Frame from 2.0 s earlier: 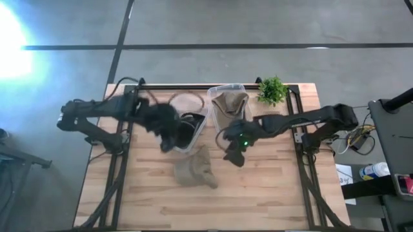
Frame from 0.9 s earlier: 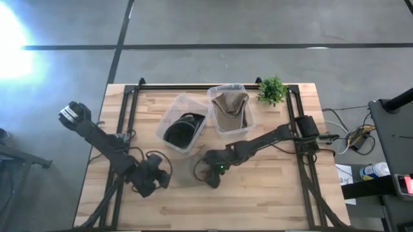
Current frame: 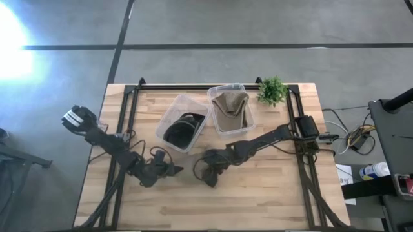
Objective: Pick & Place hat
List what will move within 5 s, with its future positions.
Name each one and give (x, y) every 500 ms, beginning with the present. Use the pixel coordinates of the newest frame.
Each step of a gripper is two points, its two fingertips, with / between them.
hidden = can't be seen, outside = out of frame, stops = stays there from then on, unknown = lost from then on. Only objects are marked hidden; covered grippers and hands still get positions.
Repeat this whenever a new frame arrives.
khaki hat: (194, 168) (199, 171) (206, 138) (214, 105) (229, 105) stops
robot's left gripper: (180, 169)/(183, 169) (195, 171)/(198, 173) (203, 164)/(203, 164) (206, 112)/(206, 113) (225, 107)/(226, 108) (229, 111)/(232, 112) (221, 103)/(226, 108) (194, 92)/(199, 100) (193, 126)/(190, 132) (173, 126)/(168, 131) (166, 131)/(161, 136)
robot's right gripper: (203, 179)/(206, 174) (202, 180)/(205, 176) (224, 181)/(226, 174) (251, 144)/(257, 140) (257, 140)/(264, 137) (258, 140)/(265, 137) (259, 140)/(266, 137) (249, 149)/(253, 143) (251, 136)/(253, 131) (270, 123)/(273, 119) (273, 124)/(273, 119)

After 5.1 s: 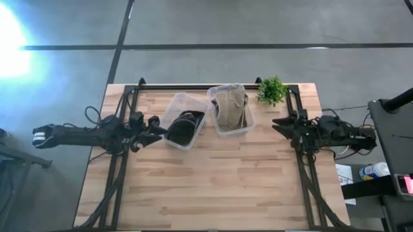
robot's left gripper: (166, 131)/(161, 136) (166, 134)/(162, 139) (160, 143)/(155, 150) (164, 138)/(162, 146) stops
robot's right gripper: (272, 126)/(272, 121) (262, 135)/(264, 130) (262, 135)/(263, 130) (262, 135)/(263, 130) (262, 135)/(263, 130) (262, 135)/(263, 130) (267, 148)/(265, 140) (264, 149)/(262, 141) stops

